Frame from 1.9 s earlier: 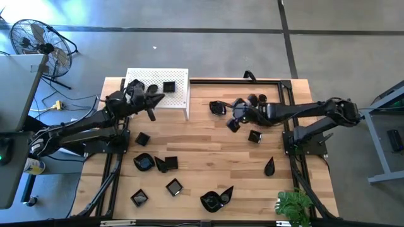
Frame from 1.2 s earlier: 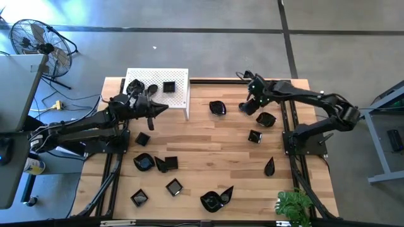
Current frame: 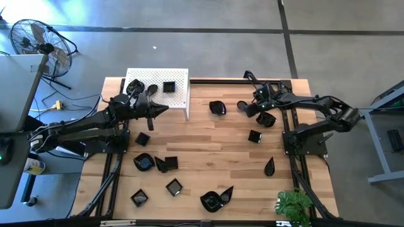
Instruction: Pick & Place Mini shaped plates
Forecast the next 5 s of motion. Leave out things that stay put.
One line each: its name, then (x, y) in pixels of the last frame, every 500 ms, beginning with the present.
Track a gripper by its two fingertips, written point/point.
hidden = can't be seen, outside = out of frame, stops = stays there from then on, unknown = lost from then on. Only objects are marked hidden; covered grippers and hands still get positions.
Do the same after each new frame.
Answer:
black teardrop-shaped mini plate: (244, 106) (234, 101) (228, 98) (223, 97) (221, 99) (220, 101) (220, 102) (219, 101) (218, 101) (204, 101) (167, 97)
robot's left gripper: (169, 108)/(169, 108) (168, 105)/(169, 106) (171, 98)/(172, 100) (187, 93)/(189, 99) (203, 91)/(206, 98) (208, 93)/(210, 99) (211, 96)/(213, 101) (212, 97)/(212, 98) (211, 96)/(211, 96) (199, 90)/(199, 90) (159, 88)/(159, 88)
robot's right gripper: (249, 109)/(249, 109) (241, 103)/(241, 103) (233, 99)/(233, 99) (229, 99)/(229, 99) (228, 101)/(228, 101) (228, 102)/(228, 102) (227, 103)/(227, 103) (227, 103)/(227, 103) (227, 105)/(229, 101) (226, 110)/(231, 104) (225, 112)/(228, 108)

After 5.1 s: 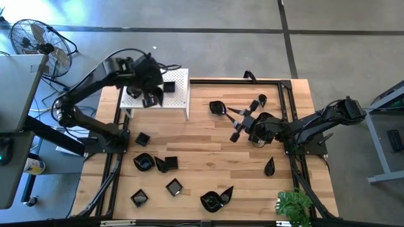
black teardrop-shaped mini plate: (158, 96) (153, 92) (150, 90) (150, 90) (151, 90) (151, 91) (153, 87) (155, 78) stops
robot's left gripper: (156, 86)/(156, 86) (150, 79)/(150, 79) (151, 78)/(151, 78) (153, 80)/(153, 80) (154, 80)/(154, 80) (155, 78)/(154, 80) (159, 76)/(159, 76) (154, 68)/(156, 70) (154, 71)/(156, 74) stops

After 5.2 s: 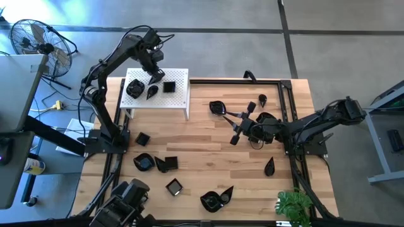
black teardrop-shaped mini plate: (155, 78) (155, 74) (156, 83) (151, 94) stops
robot's left gripper: (155, 74)/(155, 74) (156, 68)/(156, 68) (154, 78)/(154, 78) (149, 89)/(149, 89) (147, 85)/(147, 85) (148, 83)/(148, 83) (150, 84)/(150, 84) (149, 83)/(149, 84) (149, 83)/(151, 85) (151, 81)/(151, 82) (153, 81)/(153, 81)

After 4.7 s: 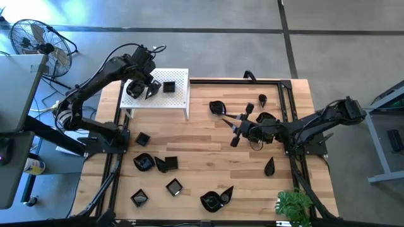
robot's left gripper: (151, 80)/(151, 80) (153, 82)/(153, 82) (153, 80)/(153, 80) (154, 79)/(154, 79) (154, 77)/(154, 77) (154, 79)/(154, 79) (153, 82)/(153, 82) (154, 80)/(154, 80) (162, 86)/(162, 86) (169, 103)/(169, 103) (169, 104)/(169, 104)
robot's right gripper: (223, 118)/(224, 115) (223, 118)/(224, 115) (223, 118)/(224, 115) (223, 118)/(224, 115) (223, 119)/(224, 116) (223, 119)/(224, 116) (223, 119)/(224, 116) (223, 119)/(224, 116) (232, 111)/(233, 110) (247, 124)/(247, 123) (251, 132)/(254, 128)

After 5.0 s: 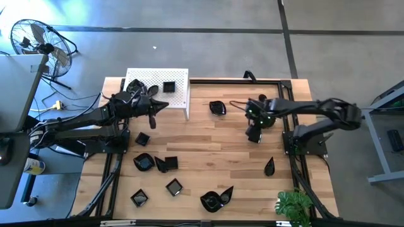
black square mini plate: (255, 137) (255, 137) (255, 137) (255, 137) (254, 139) (253, 140) (253, 139) (251, 140) (238, 141) (217, 142) (196, 143)
robot's right gripper: (251, 132)/(254, 128) (252, 134)/(253, 131) (253, 133)/(254, 129) (252, 134)/(253, 132) (252, 134)/(252, 133) (253, 133)/(254, 132) (251, 135)/(252, 133) (251, 136)/(251, 136) (236, 130)/(236, 130) (210, 128)/(210, 128) (194, 135)/(194, 134)

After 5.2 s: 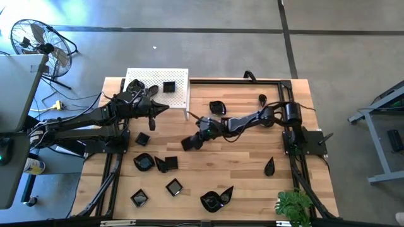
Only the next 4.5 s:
robot's left gripper: (169, 107)/(169, 107) (169, 107)/(169, 107) (175, 113)/(175, 113) (181, 131)/(182, 132) (187, 144)/(189, 148) (192, 148)/(195, 151) (191, 145)/(193, 148) (191, 147)/(192, 149) stops
robot's right gripper: (192, 138)/(193, 137) (192, 136)/(194, 132) (212, 127)/(212, 127) (230, 121)/(230, 120) (236, 120)/(236, 120) stops

